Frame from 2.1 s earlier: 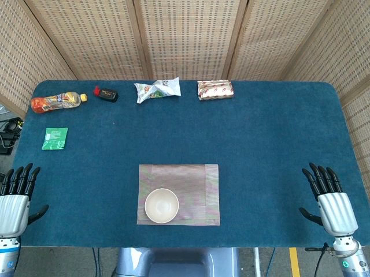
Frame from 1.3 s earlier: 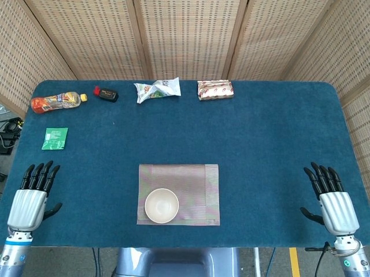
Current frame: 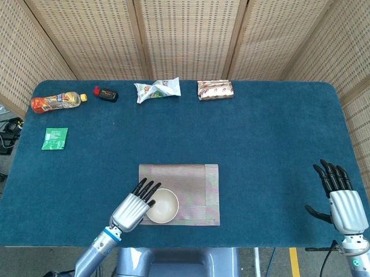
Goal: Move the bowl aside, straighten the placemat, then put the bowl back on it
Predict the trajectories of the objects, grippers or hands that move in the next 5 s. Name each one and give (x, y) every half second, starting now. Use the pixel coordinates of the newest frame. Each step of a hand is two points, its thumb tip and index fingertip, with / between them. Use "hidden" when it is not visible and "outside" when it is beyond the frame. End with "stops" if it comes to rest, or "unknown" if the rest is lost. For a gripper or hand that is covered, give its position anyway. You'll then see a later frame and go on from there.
cream bowl: (162, 205) (162, 204) (144, 189) (107, 158) (86, 148) (77, 153) (77, 159) stops
left robot hand: (148, 210)/(154, 201) (154, 210)/(160, 202) (137, 196)/(143, 187) (101, 170)/(106, 158) (80, 161)/(84, 149) (71, 166)/(75, 155) (70, 172)/(73, 159) (62, 176)/(72, 147) (85, 184)/(94, 164) (119, 206)/(126, 194) (134, 215)/(140, 207)
right robot hand: (306, 206)/(314, 165) (305, 206)/(313, 165) (304, 207)/(312, 166) (302, 208)/(308, 167) (301, 208)/(306, 167) (301, 209)/(306, 168) (301, 209)/(306, 168) (301, 209)/(306, 168) (301, 209)/(307, 168) (302, 209)/(310, 167) (303, 208)/(311, 167)

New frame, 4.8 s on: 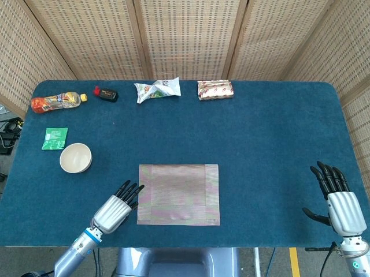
pinkish woven placemat: (179, 194) (179, 194) (179, 194) (180, 194) (180, 194) (179, 193) (177, 188) (175, 169) stops
left robot hand: (131, 213)/(138, 204) (138, 216)/(144, 209) (141, 216)/(147, 208) (143, 217)/(150, 207) (144, 215)/(150, 205) (142, 201)/(147, 192) (134, 158)/(138, 149) (125, 129)/(128, 117) (114, 130)/(119, 101) (83, 162)/(85, 128) (56, 191)/(51, 156)
right robot hand: (303, 208)/(311, 167) (304, 208)/(312, 167) (304, 208)/(312, 167) (303, 208)/(311, 167) (304, 208)/(312, 167) (305, 207)/(315, 166) (311, 203)/(322, 161) (311, 201)/(321, 160) (308, 203)/(316, 162) (303, 205)/(309, 164) (297, 208)/(300, 167)

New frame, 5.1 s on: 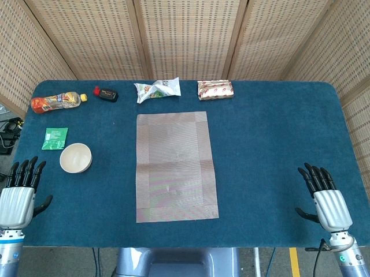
left robot hand: (51, 196)/(45, 162) (46, 197)/(37, 162) (44, 195)/(35, 160) stops
right robot hand: (296, 209)/(298, 168) (249, 214)/(239, 176) (218, 219)/(206, 184) (214, 219)/(202, 185) (212, 219)/(202, 186) (211, 217)/(201, 186) (208, 212)/(201, 189) (208, 211)/(204, 198) (209, 207)/(207, 202) (212, 209)/(210, 205) (219, 213)/(216, 208)

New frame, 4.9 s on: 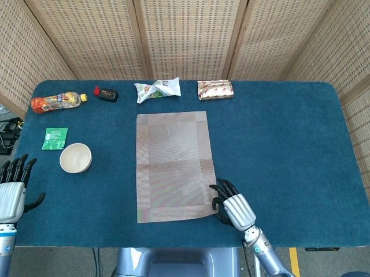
pinkish woven placemat: (176, 167) (180, 170) (199, 174) (220, 174) (225, 173) stops
left robot hand: (45, 193)/(36, 159) (44, 193)/(36, 159) (44, 193)/(35, 158) (43, 192)/(34, 158) (48, 191)/(39, 156) (61, 179)/(59, 141) (106, 163)/(115, 128) (135, 159)/(150, 131) (157, 162)/(168, 142) (165, 163)/(176, 141) (176, 162)/(185, 147)
right robot hand: (217, 214)/(214, 208) (227, 210)/(224, 205) (257, 194)/(255, 189) (286, 169)/(286, 158) (302, 171)/(309, 143) (310, 189)/(326, 151) (317, 188)/(335, 148) (320, 185)/(339, 146) stops

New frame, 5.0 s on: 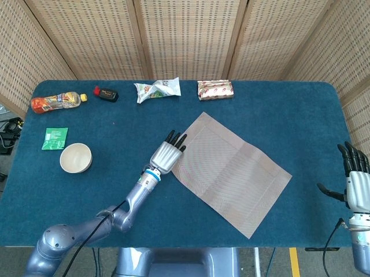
pinkish woven placemat: (225, 174) (227, 174) (219, 174) (202, 178) (194, 189) (194, 194) stops
left robot hand: (176, 162)/(185, 147) (180, 162)/(186, 152) (171, 165)/(177, 155) (152, 179)/(159, 170) (149, 207)/(156, 200) (151, 219)/(158, 212) (149, 222)/(161, 211) (128, 212)/(147, 193) (86, 192)/(98, 166) (61, 183)/(67, 162) (61, 176)/(64, 158)
right robot hand: (318, 184)/(338, 145) (317, 185)/(338, 145) (315, 186)/(335, 146) (310, 189)/(329, 149) (308, 192)/(325, 152) (307, 193)/(325, 153) (307, 193)/(324, 153) (305, 194)/(321, 154) (301, 197)/(315, 157) (298, 199)/(310, 159) (296, 199)/(307, 160)

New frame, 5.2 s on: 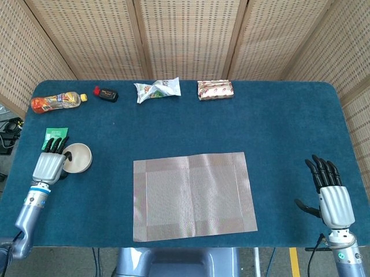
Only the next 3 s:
cream bowl: (76, 158) (78, 156) (94, 159) (140, 174) (174, 191) (184, 195) (181, 191)
left robot hand: (67, 174)/(71, 157) (73, 171)/(77, 159) (89, 174)/(93, 162) (134, 185)/(140, 175) (168, 197)/(175, 189) (182, 196)/(189, 188) (142, 189)/(157, 165)
right robot hand: (295, 200)/(306, 160) (295, 200)/(306, 160) (296, 200)/(308, 160) (300, 200)/(315, 160) (302, 200)/(319, 159) (305, 200)/(323, 159) (304, 201)/(320, 160)

